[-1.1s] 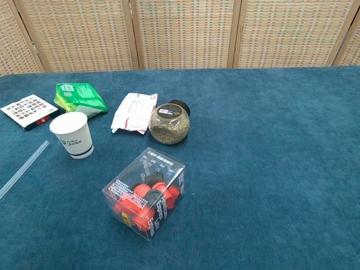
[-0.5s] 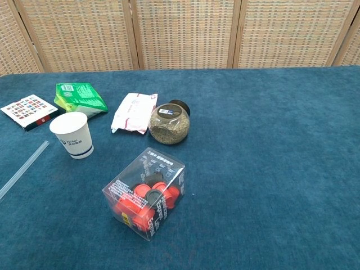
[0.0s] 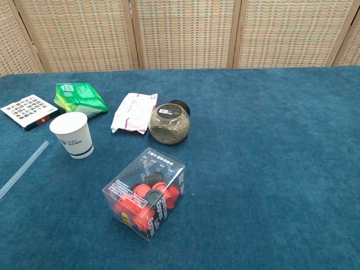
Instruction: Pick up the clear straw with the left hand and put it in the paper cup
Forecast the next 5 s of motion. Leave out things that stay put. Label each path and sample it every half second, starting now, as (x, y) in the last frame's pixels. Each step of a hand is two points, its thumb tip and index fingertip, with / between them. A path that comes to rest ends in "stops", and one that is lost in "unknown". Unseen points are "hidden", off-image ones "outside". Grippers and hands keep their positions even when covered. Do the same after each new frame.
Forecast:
clear straw: (22, 171) (22, 171) (22, 171) (22, 171) (21, 171) (21, 172) (15, 176) (12, 178) (11, 181) (11, 181) (10, 174)
left robot hand: outside (15, 132)/(33, 128) (22, 136)/(39, 132) (29, 143)/(44, 139) (32, 148)/(45, 145) (36, 150)/(47, 147) (26, 152)/(34, 151) (19, 156)/(28, 153) (14, 161)/(25, 156) (12, 163)/(22, 158) (7, 153)/(14, 150)

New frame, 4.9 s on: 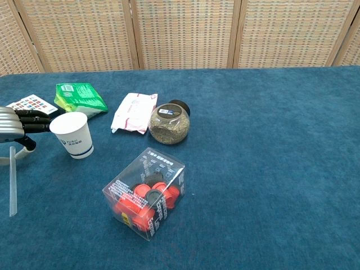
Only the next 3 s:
clear straw: (13, 181) (4, 161) hidden (44, 71) (73, 86) (78, 100) (78, 111)
left robot hand: (10, 161)/(16, 157) (2, 138)/(10, 135) outside (35, 38)/(42, 36) (66, 55)/(73, 52) (72, 71)/(84, 68) (70, 79)/(106, 74)

